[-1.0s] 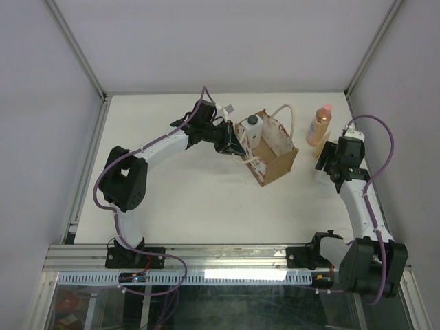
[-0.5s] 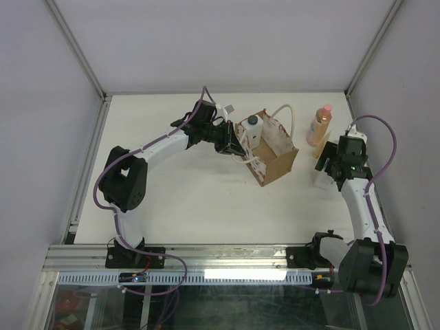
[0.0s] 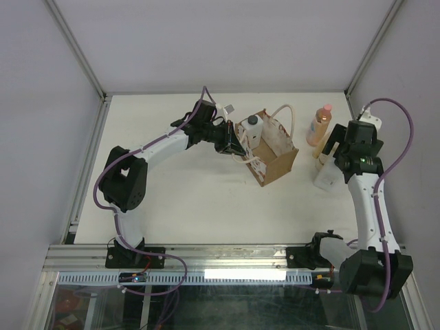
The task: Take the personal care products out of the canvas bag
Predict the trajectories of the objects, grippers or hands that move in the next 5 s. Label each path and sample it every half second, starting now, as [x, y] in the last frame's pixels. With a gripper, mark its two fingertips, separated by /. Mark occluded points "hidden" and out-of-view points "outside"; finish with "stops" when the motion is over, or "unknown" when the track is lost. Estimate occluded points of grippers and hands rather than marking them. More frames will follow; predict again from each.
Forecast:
white bottle with dark cap: [252, 131] [252, 131] [252, 131] [252, 131] [252, 132] [251, 133] [251, 134] [254, 135] [266, 131] [289, 146] [317, 173]
robot's right gripper: [332, 148]/[358, 158] [287, 133]/[310, 132] [253, 141]/[271, 135] [246, 139]/[263, 132] [240, 138]/[257, 129] [238, 135]/[254, 125] [237, 131]/[251, 122] [241, 134]/[256, 127] [255, 120]/[273, 116] [290, 124]/[314, 121] [309, 169]/[331, 171]

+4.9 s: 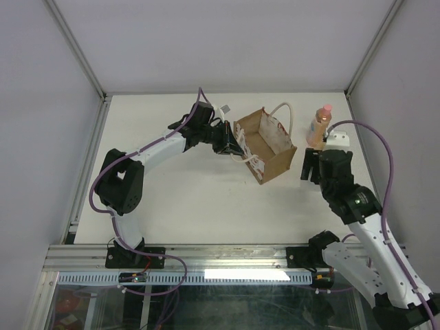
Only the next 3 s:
white bottle with dark cap: [317, 173] hidden hidden hidden [324, 184] stops
robot's left gripper: [243, 153]/[244, 153] [243, 153]/[244, 153] [243, 153]/[244, 153] [239, 155]/[248, 151] [235, 150]/[250, 144] [201, 128]/[222, 125] [142, 93]/[171, 89]
robot's right gripper: [308, 164]/[331, 166] [315, 174]/[336, 180] [318, 175]/[337, 185] [317, 172]/[340, 185] [325, 162]/[349, 177] [330, 131]/[361, 139] [323, 100]/[355, 105]

